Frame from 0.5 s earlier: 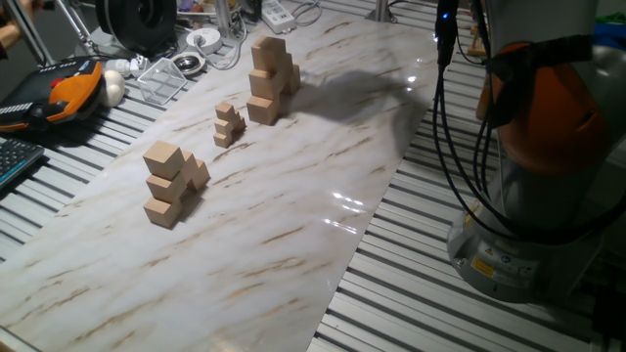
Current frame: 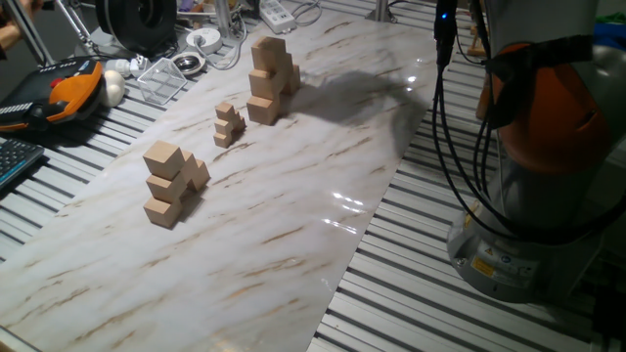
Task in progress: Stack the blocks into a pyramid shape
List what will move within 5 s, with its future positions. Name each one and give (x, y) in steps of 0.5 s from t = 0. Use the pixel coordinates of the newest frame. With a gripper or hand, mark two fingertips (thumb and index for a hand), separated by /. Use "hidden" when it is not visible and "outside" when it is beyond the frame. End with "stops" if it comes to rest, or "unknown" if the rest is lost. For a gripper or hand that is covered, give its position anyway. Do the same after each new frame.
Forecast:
human hand: (24, 21)/(21, 14) (26, 18)/(22, 11) (27, 16)/(23, 9) (28, 14)/(23, 7) (28, 14)/(23, 7) (33, 16)/(27, 8) (37, 18)/(30, 10) (37, 18)/(30, 10) (39, 21)/(33, 13) (41, 24)/(34, 16) (43, 27)/(35, 18)
gripper: (254, 17)/(254, 17) (252, 28)/(252, 28) (251, 29)/(251, 29) (247, 35)/(247, 35) (242, 48)/(242, 48) (241, 57)/(241, 57) (239, 71)/(239, 71) (239, 72)/(239, 72) (240, 75)/(240, 75) (241, 78)/(241, 78) (244, 81)/(244, 81)

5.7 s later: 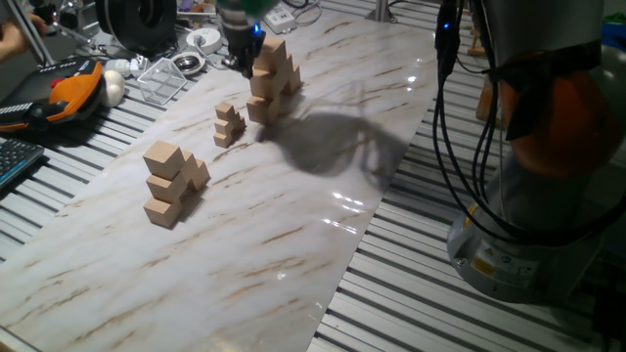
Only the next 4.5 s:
human hand: (43, 27)/(35, 18) (28, 33)/(22, 22) (20, 37)/(13, 26) outside outside outside outside outside outside outside
gripper: (248, 78)/(248, 78) (248, 58)/(248, 58) (247, 52)/(247, 52) (248, 54)/(248, 54) (250, 57)/(250, 57) (253, 61)/(253, 61) stops

